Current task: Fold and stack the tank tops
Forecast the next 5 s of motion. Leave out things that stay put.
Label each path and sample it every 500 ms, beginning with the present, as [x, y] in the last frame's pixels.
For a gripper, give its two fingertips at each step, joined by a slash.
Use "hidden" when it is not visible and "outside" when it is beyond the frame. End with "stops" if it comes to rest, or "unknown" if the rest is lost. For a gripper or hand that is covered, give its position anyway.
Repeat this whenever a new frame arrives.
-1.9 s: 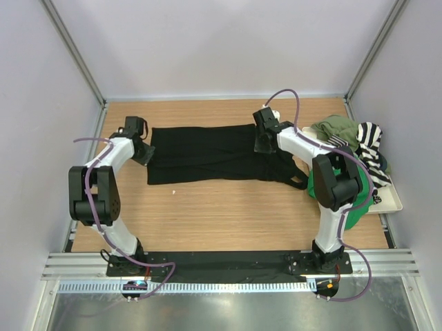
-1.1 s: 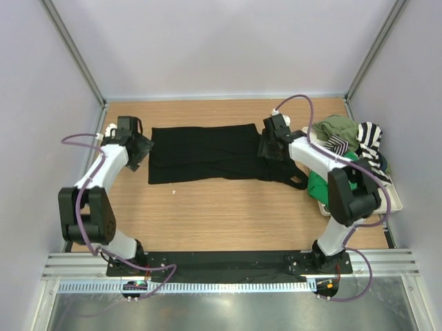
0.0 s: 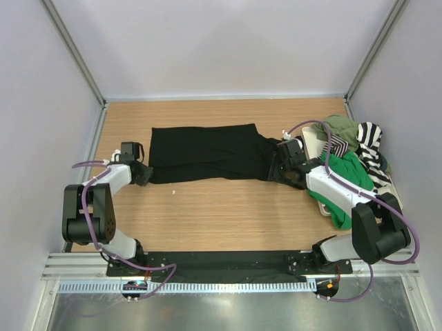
black tank top: [222, 154] [214, 159] [211, 161] stops
robot's left gripper: [149, 180]/[151, 177] [137, 183]/[137, 182] [134, 189]/[134, 189] stops
robot's right gripper: [269, 178]/[278, 179] [273, 177]/[283, 179] [285, 178]/[296, 181] [289, 182]/[298, 184] [289, 183]/[294, 184] [290, 186]/[291, 186] [293, 165]/[294, 165] [304, 167]/[305, 167] [302, 162]/[311, 166] [274, 150]/[285, 153] [242, 157]/[251, 157]

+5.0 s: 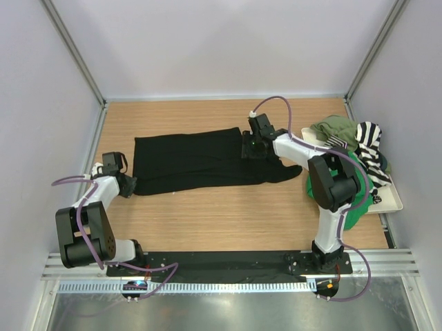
black tank top: [211, 161] [211, 161] [211, 160] [211, 160] [211, 160] [211, 160] [211, 160] [214, 163] [220, 171] stops
robot's left gripper: [133, 190]/[133, 190] [133, 190]/[133, 190] [133, 190]/[133, 190] [132, 190]/[132, 190] [132, 192]/[132, 191] [131, 190]/[131, 190] [131, 190]/[131, 190] [134, 191]/[134, 191] [137, 199]/[142, 192] [131, 185]/[141, 171] [145, 152]/[154, 142]
robot's right gripper: [242, 157]/[251, 157] [243, 159]/[243, 159] [246, 154]/[246, 154] [244, 149]/[250, 150] [252, 159]/[262, 160] [254, 179]/[266, 181] [253, 177]/[262, 179] [266, 180]/[266, 180] [280, 193]/[287, 195] [272, 159]/[279, 161] [255, 137]/[264, 139]

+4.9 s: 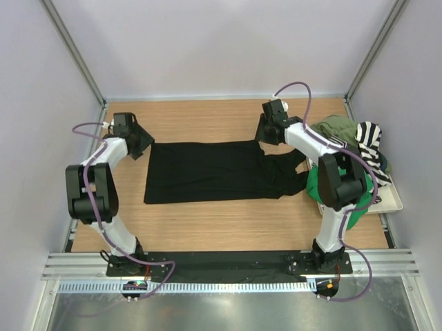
black tank top: [221, 172] [221, 172] [221, 172] [221, 172] [221, 171] [221, 171] [222, 175] [223, 178] stops
robot's left gripper: [143, 153]/[153, 143] [145, 146]/[155, 137] [148, 146]/[158, 139] [150, 145]/[157, 141] [155, 143]/[155, 142] [150, 140]/[151, 139] [148, 149]/[149, 149] [147, 159]/[147, 159] [146, 169]/[146, 169] [143, 183]/[150, 178] [139, 181]/[151, 171]
robot's right gripper: [257, 140]/[267, 142] [251, 137]/[260, 138] [255, 140]/[255, 140] [256, 140]/[256, 140] [256, 136]/[256, 136] [258, 134]/[259, 134] [258, 148]/[258, 148] [261, 160]/[261, 160] [262, 169]/[262, 169] [264, 184]/[270, 185] [264, 176]/[280, 180]

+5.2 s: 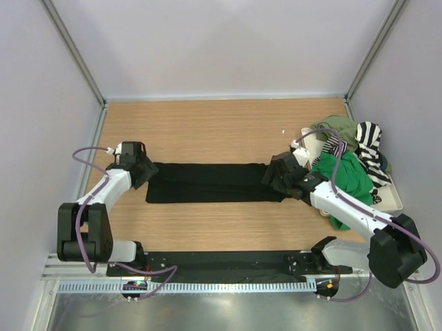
black tank top: [223, 181] [223, 181] [223, 183] [220, 179] [216, 168] [214, 165] [212, 165] [211, 165] [211, 165] [211, 165] [218, 165]
robot's left gripper: [143, 182]/[154, 172] [153, 180]/[156, 177] [154, 185]/[155, 185] [162, 195]/[162, 195] [184, 210]/[184, 209] [177, 218]/[191, 209] [167, 215]/[182, 205] [167, 201]/[181, 194] [168, 200]/[180, 193] [168, 200]/[178, 195] [172, 203]/[174, 202]
robot's right gripper: [266, 179]/[285, 186] [266, 185]/[285, 199] [272, 181]/[289, 196] [262, 154]/[275, 164] [239, 123]/[245, 126] [231, 114]/[239, 118] [232, 107]/[243, 113] [242, 119]/[254, 125] [234, 138]/[244, 143] [235, 138]/[236, 139] [235, 137]/[235, 137]

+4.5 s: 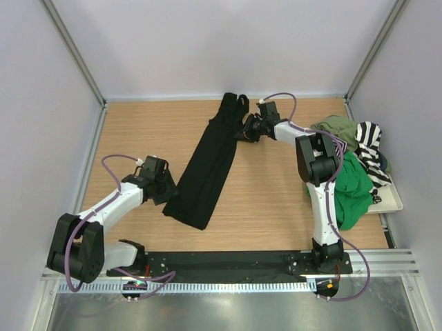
black tank top: [211, 165] [218, 165] [225, 164] [229, 165] [229, 165] [229, 165] [229, 165] [229, 166] [229, 167] [230, 167] [229, 152]
robot's left gripper: [168, 199]/[178, 194] [171, 203]/[174, 201] [195, 212]/[196, 212] [201, 217]/[208, 215] [195, 215]/[205, 212] [192, 221]/[203, 219] [192, 225]/[204, 222] [198, 225]/[207, 223] [208, 228]/[208, 228] [211, 225]/[211, 225] [205, 190]/[205, 190]
robot's right gripper: [234, 138]/[237, 139] [235, 137]/[235, 137] [242, 135]/[242, 135] [246, 132]/[253, 137] [250, 179]/[259, 181] [250, 217]/[261, 218] [245, 225]/[255, 226] [248, 227]/[250, 227] [249, 228]/[249, 228] [252, 225]/[252, 225] [252, 186]/[252, 186]

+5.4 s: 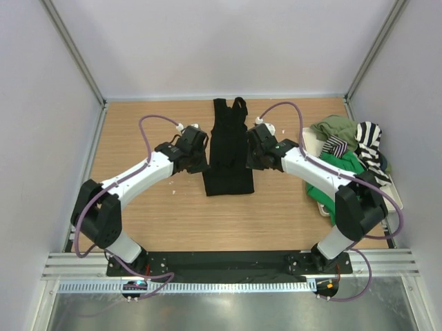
black tank top: [229, 149] [230, 146] [230, 143] [231, 139] [231, 137] [231, 137] [231, 137] [232, 140] [237, 160] [238, 151] [238, 177]
robot's left gripper: [206, 169]/[206, 169] [212, 156]/[212, 156] [211, 153]/[211, 153] [213, 146]/[213, 146] [214, 138]/[214, 138] [200, 148]/[216, 143] [208, 171]/[221, 168] [219, 177]/[220, 177] [212, 195]/[212, 195] [218, 178]/[219, 178] [211, 226]/[212, 226]
robot's right gripper: [250, 165]/[250, 165] [249, 155]/[249, 155] [248, 151]/[248, 151] [249, 143]/[249, 144] [249, 138]/[249, 139] [251, 146]/[267, 150] [248, 169]/[258, 171] [250, 175]/[251, 175] [258, 196]/[258, 196] [260, 174]/[261, 174] [266, 220]/[271, 221]

